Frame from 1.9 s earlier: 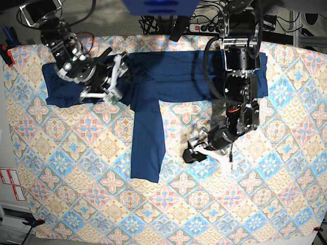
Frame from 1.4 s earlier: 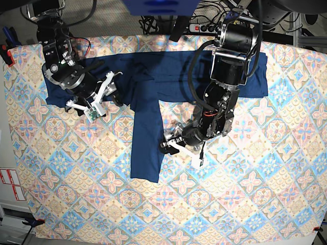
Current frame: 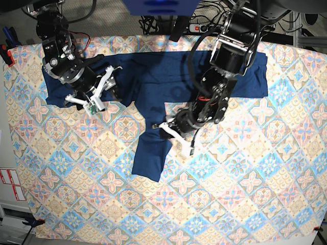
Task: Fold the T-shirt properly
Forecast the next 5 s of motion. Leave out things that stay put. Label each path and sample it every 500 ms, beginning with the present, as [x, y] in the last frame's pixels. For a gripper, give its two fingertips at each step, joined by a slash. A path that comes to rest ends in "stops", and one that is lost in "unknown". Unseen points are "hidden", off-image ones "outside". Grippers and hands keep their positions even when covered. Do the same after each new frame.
navy blue long-sleeved T-shirt: [154, 87] [157, 83] [157, 80] [157, 79] stops
robot's left gripper: [157, 132]/[156, 132] [187, 130]/[187, 130] [197, 99]/[197, 99] [205, 79]/[205, 79] [222, 70]/[206, 68] [225, 100]/[206, 104] [220, 104]/[203, 111] [207, 105]/[207, 105] [228, 106]/[227, 106] [267, 84]/[267, 85] [260, 86]/[260, 86]

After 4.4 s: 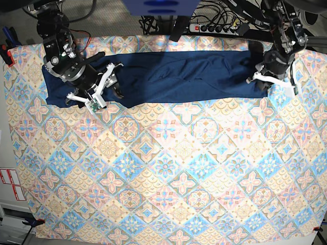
navy blue long-sleeved T-shirt: [155, 78] [155, 78] [155, 78] [155, 78] [155, 78] [155, 78] [147, 78] [172, 81] [171, 81] [155, 81] [151, 81]
robot's left gripper: [261, 87]/[260, 87] [265, 87]/[265, 87] [265, 73]/[259, 76] [286, 76]/[269, 83] [272, 76]/[255, 81] [256, 71]/[244, 73] [234, 77]/[232, 77] [274, 88]/[272, 88] [248, 89]/[246, 89] [220, 86]/[218, 85] [206, 86]/[204, 86]

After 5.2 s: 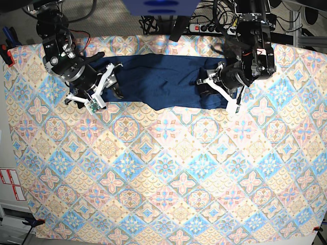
robot's left gripper: [207, 87]/[202, 87] [208, 88]/[195, 87] [217, 88]/[206, 86] [241, 82]/[228, 81] [198, 70]/[185, 66] [190, 60]/[178, 52] [241, 79]/[227, 77] [239, 73]/[226, 72] [238, 73]/[225, 72] [232, 71]/[219, 71] [230, 71]/[220, 71]
robot's right gripper: [116, 91]/[102, 100] [116, 91]/[102, 99] [116, 91]/[102, 100] [116, 91]/[102, 100] [117, 91]/[103, 99] [116, 91]/[102, 99] [86, 104]/[72, 109] [61, 95]/[47, 98] [61, 94]/[47, 96] stops

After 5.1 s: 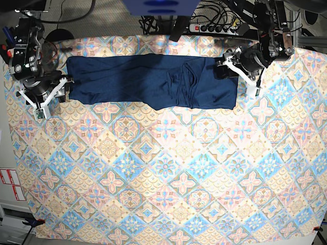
navy blue long-sleeved T-shirt: [154, 81] [154, 81] [154, 81] [154, 81] [154, 81] [154, 81] [154, 81] [155, 81] [156, 81] [159, 85] [163, 88]
robot's left gripper: [230, 72]/[221, 71] [228, 71]/[219, 71] [228, 72]/[219, 72] [228, 72]/[219, 72] [228, 71]/[218, 71] [228, 71]/[218, 71] [227, 71]/[218, 70] [227, 71]/[218, 71] [227, 72]/[218, 72] [225, 76]/[216, 76] [218, 80]/[210, 80]
robot's right gripper: [61, 92]/[47, 94] [67, 87]/[49, 88] [78, 88]/[62, 86] [79, 81]/[63, 78] [84, 85]/[68, 83] [87, 76]/[73, 73] [87, 77]/[72, 74] [97, 74]/[82, 72] [96, 72]/[95, 72] [90, 92]/[89, 92] [90, 97]/[89, 97]

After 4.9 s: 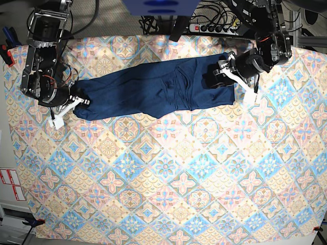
navy blue long-sleeved T-shirt: [160, 88] [174, 87] [183, 85] [193, 84] [195, 83] [196, 83] [196, 83] [197, 83] [197, 83] [197, 83] [211, 70]
robot's left gripper: [218, 80]/[210, 80] [223, 79]/[215, 79] [244, 72]/[236, 74] [249, 69]/[240, 70] [244, 67]/[235, 69] [242, 65]/[233, 66] [245, 57]/[236, 58] [244, 57]/[235, 58] [244, 51]/[235, 52] [241, 50]/[232, 51] [238, 50]/[229, 51]
robot's right gripper: [89, 97]/[88, 97] [131, 95]/[130, 95] [160, 88]/[160, 88] [185, 89]/[184, 90] [200, 83]/[200, 84] [214, 83]/[213, 93] [180, 85]/[178, 94] [204, 65]/[204, 71] [194, 102]/[193, 109] [168, 83]/[167, 88] [191, 69]/[191, 74]

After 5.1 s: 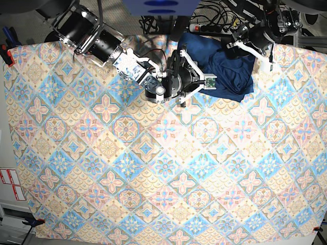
robot's left gripper: [236, 49]/[227, 50] [221, 39]/[211, 38] [232, 44]/[222, 43] [242, 54]/[232, 52] [257, 59]/[247, 58] [262, 55]/[252, 53] [222, 59]/[212, 56] [249, 63]/[238, 61] [289, 63]/[279, 63] [238, 57]/[227, 54] [252, 80]/[242, 77]
robot's right gripper: [191, 68]/[190, 73] [175, 85]/[173, 90] [176, 87]/[175, 92] [169, 71]/[168, 76] [169, 63]/[168, 68] [169, 70]/[168, 75] [168, 77]/[166, 82] [167, 77]/[166, 82] [163, 77]/[162, 82] stops

